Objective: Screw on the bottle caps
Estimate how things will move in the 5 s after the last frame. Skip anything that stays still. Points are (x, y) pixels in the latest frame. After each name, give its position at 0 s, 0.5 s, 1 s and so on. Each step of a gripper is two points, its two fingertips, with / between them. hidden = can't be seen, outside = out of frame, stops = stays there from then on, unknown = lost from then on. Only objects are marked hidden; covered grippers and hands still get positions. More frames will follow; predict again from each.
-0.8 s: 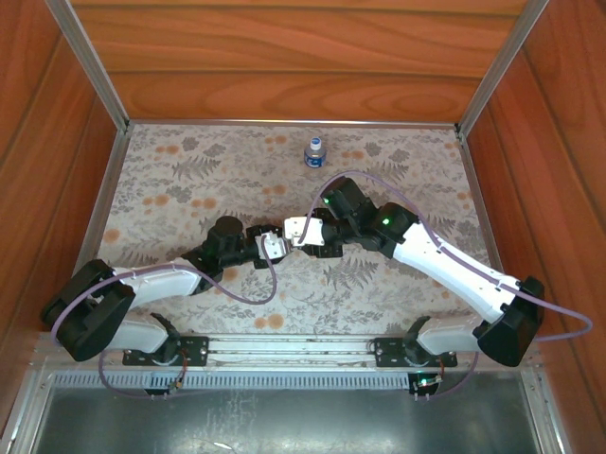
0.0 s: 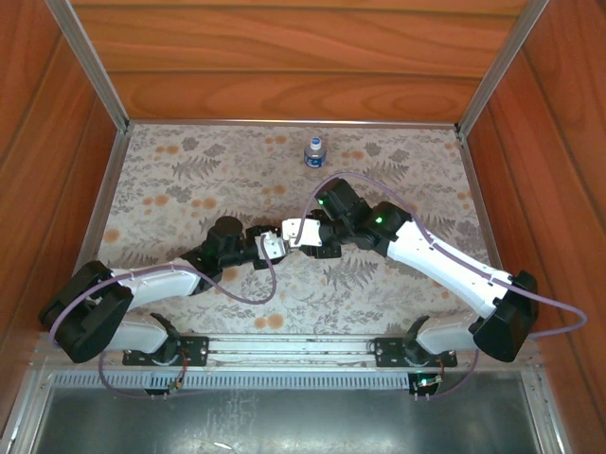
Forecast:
white bottle: (276, 244) (276, 244) (276, 241) (276, 238) (276, 237) (276, 239) (276, 240) (276, 239) (276, 237) (283, 229) (284, 227)
green bottle cap: hidden hidden (297, 237) (297, 233) (297, 231) (298, 237) (299, 238) (296, 235) (296, 234) (288, 204) (287, 198)
robot's left gripper: (290, 232)/(294, 249) (290, 232)/(294, 249) (288, 229)/(292, 246) (285, 223)/(290, 240) (286, 223)/(291, 240) (289, 226)/(293, 244) (289, 227)/(293, 245) (287, 228)/(291, 245) (286, 226)/(291, 243) (285, 211)/(292, 225) (286, 213)/(293, 226)
robot's right gripper: (302, 249)/(300, 231) (300, 249)/(299, 232) (296, 246)/(300, 231) (292, 235)/(305, 231) (301, 239)/(316, 220) (302, 247)/(305, 222) (300, 245)/(301, 230) (293, 239)/(302, 229) (294, 227)/(312, 220) (299, 218)/(320, 203) (282, 212)/(301, 199)

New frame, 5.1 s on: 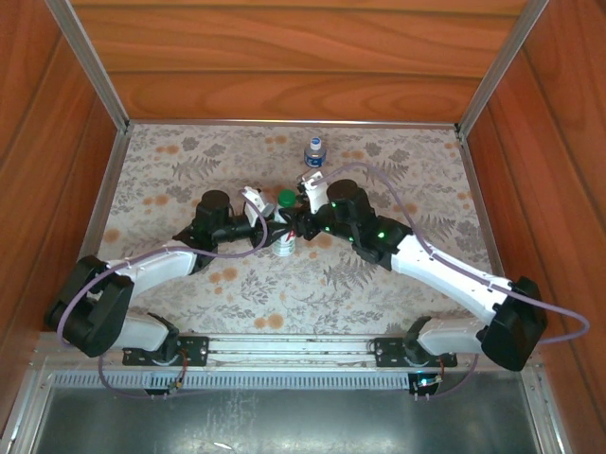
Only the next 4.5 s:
white bottle: (284, 227) (284, 227) (284, 227) (296, 206) (288, 182) (275, 169) stops
green bottle cap: (287, 198) (286, 198) (286, 198) (299, 177) (290, 155) (275, 143) stops
robot's left gripper: (286, 213)/(293, 226) (285, 212)/(292, 226) (284, 210)/(294, 230) (266, 203)/(285, 231) (234, 214)/(261, 232) (223, 215)/(253, 228) (224, 216)/(254, 230) (222, 204)/(253, 219) (171, 193)/(206, 198) (153, 206)/(186, 204)
robot's right gripper: (280, 212)/(297, 200) (275, 207)/(290, 198) (275, 204)/(286, 196) (291, 183)/(304, 176) (277, 159)/(288, 152) (267, 147)/(277, 140) (261, 146)/(277, 135) (269, 147)/(290, 132) (337, 188)/(368, 177) (389, 209)/(423, 210)

